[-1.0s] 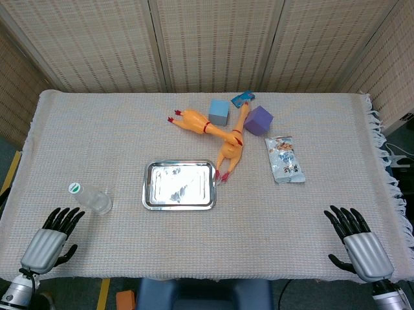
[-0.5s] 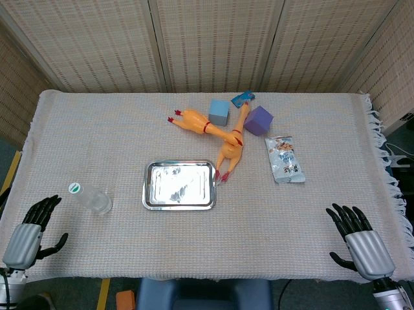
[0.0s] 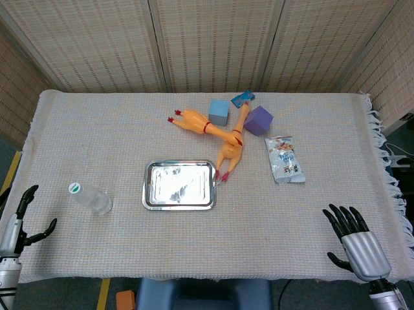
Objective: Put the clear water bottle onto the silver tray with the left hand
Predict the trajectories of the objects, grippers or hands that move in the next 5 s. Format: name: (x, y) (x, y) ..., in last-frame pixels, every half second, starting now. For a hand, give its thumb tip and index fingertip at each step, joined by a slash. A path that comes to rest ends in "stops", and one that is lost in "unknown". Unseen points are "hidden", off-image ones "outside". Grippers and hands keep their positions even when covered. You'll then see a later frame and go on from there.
clear water bottle: (92, 199) (92, 199) (93, 199) (95, 201) (64, 186) (98, 203) (90, 188) (91, 187) (102, 189) (116, 189) (152, 187)
left hand: (56, 219)/(38, 186) (83, 213)/(69, 181) (95, 210)/(83, 179) (102, 209)/(98, 184) (74, 192)/(69, 174) (109, 211)/(109, 192) (101, 196)/(100, 176) (103, 194)/(100, 172) (113, 198)/(111, 173) (124, 198)/(122, 174) (158, 198)/(159, 174)
right hand: (328, 253)/(323, 210) (326, 254)/(320, 211) (326, 252)/(320, 210) (327, 251)/(321, 209) (325, 251)/(320, 208) (325, 252)/(319, 209) (324, 253)/(317, 211) (324, 254)/(316, 212) (324, 255)/(316, 213) (325, 254)/(318, 211) (328, 249)/(322, 207)

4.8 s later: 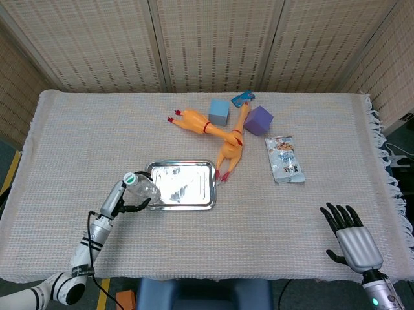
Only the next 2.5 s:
clear water bottle: (144, 189) (165, 185) (169, 183) (167, 183) (164, 184) (162, 184)
left hand: (150, 199)/(150, 175) (171, 196)/(172, 172) (175, 193)/(172, 163) (173, 195)/(169, 161) (157, 196)/(154, 162) (146, 196)/(144, 162)

